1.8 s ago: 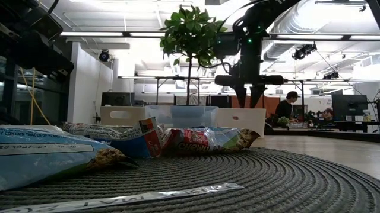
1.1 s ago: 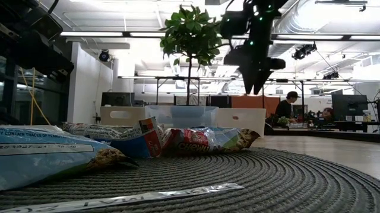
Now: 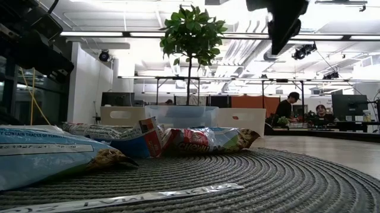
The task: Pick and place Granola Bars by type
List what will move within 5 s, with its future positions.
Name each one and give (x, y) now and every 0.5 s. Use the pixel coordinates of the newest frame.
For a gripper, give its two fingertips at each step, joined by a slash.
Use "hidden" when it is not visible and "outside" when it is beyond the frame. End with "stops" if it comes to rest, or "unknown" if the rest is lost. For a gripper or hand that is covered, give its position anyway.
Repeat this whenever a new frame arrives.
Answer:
red and blue Chewy granola bar: (210, 141) (210, 141) (210, 141) (210, 141) (210, 141) (210, 141) (210, 141) (210, 141) (210, 141) (208, 140) (205, 129)
robot's right gripper: (275, 49)/(274, 54) (296, 37)/(288, 43) (276, 32)/(270, 42) (277, 86)/(267, 93) (270, 106)/(260, 108) (266, 130)/(246, 127) (254, 135)/(233, 126) (251, 154)/(227, 143) (240, 149)/(221, 142) (241, 151)/(231, 148) (235, 144)/(232, 146)

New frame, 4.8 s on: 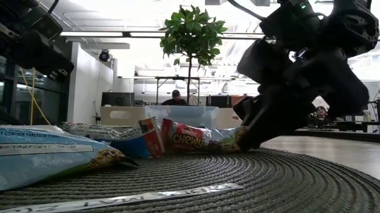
red and blue Chewy granola bar: (207, 138) (202, 116) (193, 38) hidden hidden (190, 16) (187, 72) (185, 95) (176, 100) (179, 114) (180, 119)
robot's right gripper: (237, 148)/(232, 149) (237, 123)/(233, 125) (221, 47)/(219, 51) outside outside (198, 15)/(200, 18) (203, 72)/(203, 73) (200, 92)/(200, 91) (184, 98)/(185, 97) (192, 109)/(192, 108) (190, 111)/(190, 109)

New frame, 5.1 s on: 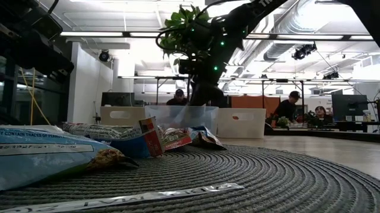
red and blue Chewy granola bar: (180, 120) (183, 130) stops
blue and brown granola bar: (204, 138) (204, 138) (204, 138) (204, 138) (204, 138) (204, 138) (203, 138) (203, 138) (202, 138) (193, 111) (185, 85)
red and silver granola bar: (170, 138) (170, 138) (170, 138) (170, 138) (170, 138) (170, 138) (168, 138) (167, 137) (166, 137) (164, 137) (162, 137)
dark blue granola bar with red end: (114, 139) (114, 139) (114, 139) (114, 139) (114, 139) (114, 139) (111, 139) (108, 139) (106, 139) (104, 139) (102, 139)
light blue granola bar: (55, 156) (55, 156) (55, 156) (55, 156) (55, 156) (55, 156) (52, 156) (49, 156) (46, 156) (44, 156) (42, 156)
robot's right gripper: (190, 111)/(189, 109) (185, 108)/(184, 103) (178, 80)/(183, 79) (177, 63)/(189, 76) (191, 89)/(208, 98) (187, 121)/(213, 130) (190, 134)/(216, 140) (194, 138)/(212, 142) (191, 146)/(207, 151) (196, 140)/(204, 142) (184, 84)/(190, 89)

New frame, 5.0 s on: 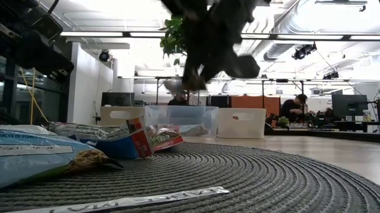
blue and brown granola bar: (185, 85) hidden hidden hidden (244, 67) (238, 92) hidden hidden hidden hidden hidden
robot's right gripper: (184, 84)/(190, 89) outside outside (245, 48)/(248, 50) (248, 71)/(251, 71) (236, 96)/(239, 96) (238, 106)/(241, 106) (240, 107)/(247, 107) (243, 99)/(251, 100) (244, 75)/(252, 77) (249, 57)/(258, 62)

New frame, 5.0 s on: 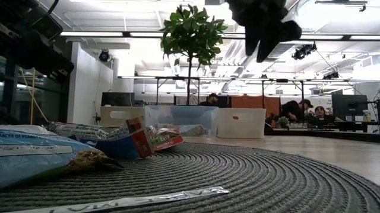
red and silver granola bar: (162, 137) (162, 137) (162, 137) (162, 137) (162, 137) (162, 137) (162, 138) (159, 139) (159, 139) (161, 139) (155, 95)
dark blue granola bar with red end: (102, 139) (102, 139) (102, 139) (102, 139) (102, 139) (102, 139) (101, 139) (95, 139) stops
light blue granola bar: (42, 156) (42, 156) (42, 156) (42, 156) (42, 156) (42, 156) (41, 156) (35, 157) stops
robot's right gripper: (249, 57)/(258, 62) (236, 1)/(238, 16) outside/(180, 6) (163, 78)/(178, 90) (157, 97)/(178, 110) (155, 114)/(183, 130) (152, 127)/(179, 141) (151, 130)/(171, 141) (153, 131)/(165, 138) (156, 133)/(160, 135) (147, 100)/(149, 103)

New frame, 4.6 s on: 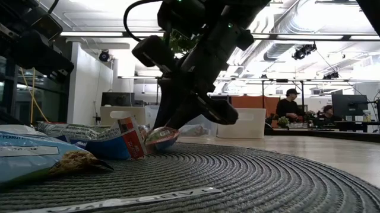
red and silver granola bar: (161, 138) (153, 85) (163, 87) (173, 89) (182, 91) (180, 102) (177, 130) stops
robot's right gripper: (155, 132)/(159, 134) (147, 85)/(149, 87) (163, 43)/(164, 45) (177, 66)/(177, 66) (182, 90)/(181, 89) (179, 101)/(179, 100) (180, 103)/(179, 98) (155, 70)/(162, 76) (146, 65)/(157, 77) (141, 80)/(159, 101) (144, 91)/(163, 112)

